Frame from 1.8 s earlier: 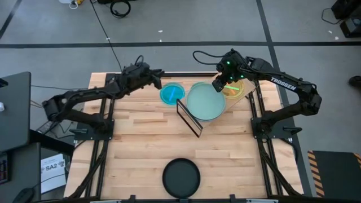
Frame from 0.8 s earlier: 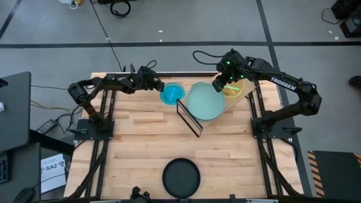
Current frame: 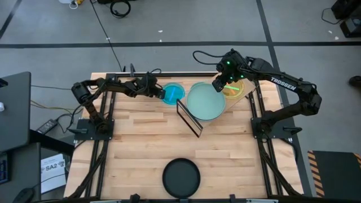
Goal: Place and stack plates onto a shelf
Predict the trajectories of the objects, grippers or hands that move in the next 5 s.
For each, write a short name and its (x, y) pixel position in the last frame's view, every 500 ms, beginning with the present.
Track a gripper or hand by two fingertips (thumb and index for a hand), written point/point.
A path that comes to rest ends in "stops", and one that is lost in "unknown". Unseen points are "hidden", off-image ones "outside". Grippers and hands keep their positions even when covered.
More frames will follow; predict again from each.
translucent blue plate: (172, 94) (172, 94) (172, 94) (172, 96) (173, 98) (172, 99) (171, 96) (170, 86) (170, 75) (169, 67) (169, 67)
robot's left gripper: (160, 92)/(163, 93) (159, 94)/(162, 95) (160, 97)/(163, 97) (161, 97)/(162, 97) (161, 97)/(162, 97) (161, 96)/(161, 96) (160, 92)/(160, 92) (157, 80)/(157, 80) (156, 68)/(156, 68) stops
robot's right gripper: (214, 82)/(217, 80) (214, 82)/(217, 80) (214, 82)/(217, 80) (214, 82)/(217, 80) (214, 82)/(217, 80) (214, 82)/(217, 80) (214, 82)/(217, 80) (213, 81)/(216, 79) (204, 69)/(207, 67) (196, 63)/(199, 60) (182, 63)/(185, 60)

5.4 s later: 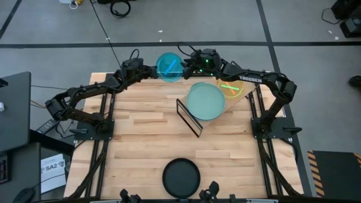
translucent blue plate: (169, 67) (170, 68) (170, 68) (174, 66) (185, 62) (195, 57) (208, 59) (226, 72) (231, 81) (236, 79) (234, 81)
robot's left gripper: (157, 66)/(157, 66) (158, 67)/(158, 67) (158, 67)/(158, 67) (158, 67)/(159, 67) (157, 67)/(159, 68) (158, 69)/(161, 70) (161, 72)/(163, 73) stops
robot's right gripper: (181, 63)/(184, 60) (182, 63)/(183, 62) (182, 62)/(183, 62) (182, 62)/(183, 62) (185, 58)/(185, 58) (199, 48)/(199, 48) (225, 50)/(225, 50) (239, 65)/(239, 65) (243, 73)/(243, 73) (249, 72)/(249, 72) (246, 76)/(246, 76)

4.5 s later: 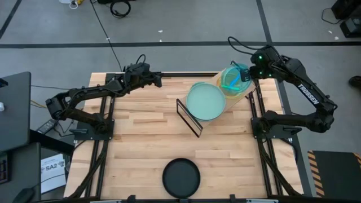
translucent blue plate: (236, 79) (234, 81) (232, 83) (230, 86) stops
robot's left gripper: (161, 72)/(164, 73) (161, 72)/(164, 73) (161, 72)/(164, 73) (161, 72)/(164, 73) (161, 72)/(164, 73) (161, 72)/(164, 73) (167, 79)/(169, 81) (173, 95)/(175, 97) (176, 121)/(177, 124) (168, 149)/(168, 152) (163, 163)/(164, 165)

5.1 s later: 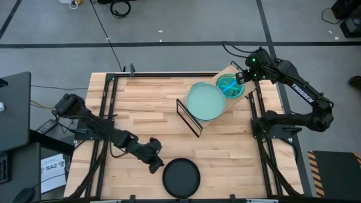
black plate: (181, 178) (181, 178) (181, 178) (181, 178) (179, 178) (176, 178) (179, 172) (188, 141) (194, 114) (200, 88) (206, 96)
robot's left gripper: (163, 163)/(164, 165) (164, 163)/(165, 166) (165, 165)/(166, 167) (166, 165)/(167, 168) (165, 167)/(166, 170) (165, 168)/(166, 168) (170, 160)/(170, 161) (177, 132)/(177, 132) (178, 102)/(179, 102) (186, 77)/(186, 77) (194, 85)/(194, 85)

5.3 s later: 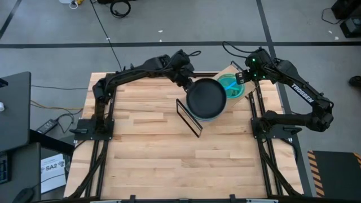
robot's left gripper: (194, 87)/(194, 87) (192, 88)/(192, 89) (193, 87)/(194, 88) (193, 84)/(196, 87) (190, 75)/(194, 78) (184, 66)/(188, 69) (181, 62)/(185, 65) (182, 69)/(185, 71) (183, 78)/(186, 80) (186, 82)/(189, 84) (190, 86)/(193, 88)

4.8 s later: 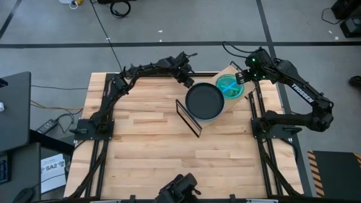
human hand: outside outside outside outside outside outside outside (184, 197)/(172, 190) (175, 193)/(164, 188) (168, 191)/(157, 186) (168, 192)/(157, 188)
robot's left gripper: (189, 84)/(192, 86) (191, 85)/(194, 88) (190, 85)/(193, 87) (190, 85)/(193, 87) (194, 84)/(197, 85) (195, 83)/(197, 85) (195, 81)/(198, 83) (189, 73)/(192, 73) (185, 68)/(188, 70) (178, 68)/(181, 70) (178, 69)/(180, 71)
robot's right gripper: (243, 76)/(247, 74) (243, 76)/(247, 74) (243, 76)/(247, 74) (243, 76)/(247, 74) (243, 76)/(247, 74) (243, 76)/(247, 74) (243, 76)/(247, 74) (246, 74)/(251, 73) (243, 80)/(247, 79) (230, 96)/(233, 94) (226, 95)/(228, 92)

